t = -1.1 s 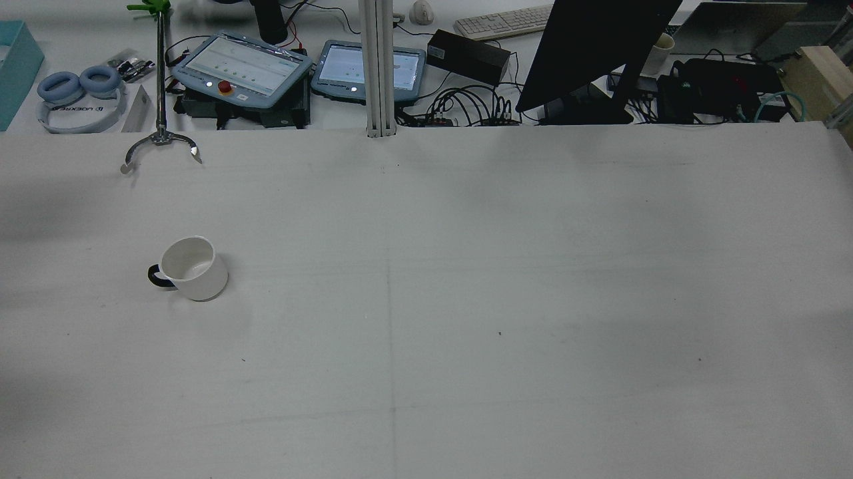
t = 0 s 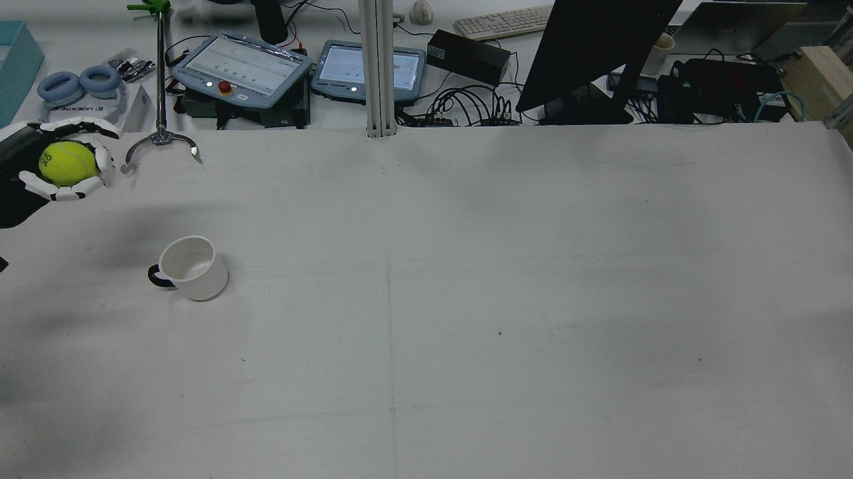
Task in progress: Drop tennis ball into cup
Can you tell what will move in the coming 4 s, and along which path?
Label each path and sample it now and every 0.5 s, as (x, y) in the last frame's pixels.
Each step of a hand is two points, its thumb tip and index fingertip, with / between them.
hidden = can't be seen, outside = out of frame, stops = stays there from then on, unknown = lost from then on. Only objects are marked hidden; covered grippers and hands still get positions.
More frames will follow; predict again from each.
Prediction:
yellow tennis ball: (67, 164) (158, 210) (176, 226) (174, 227) (175, 231) (188, 253) (192, 259) stops
robot hand: (83, 194)/(117, 134) (169, 240)/(208, 185) (188, 251)/(230, 191) (199, 240)/(226, 184) (197, 240)/(222, 183) (197, 246)/(220, 183) (135, 200)/(156, 147) (60, 143)/(79, 102) (3, 100)/(20, 68)

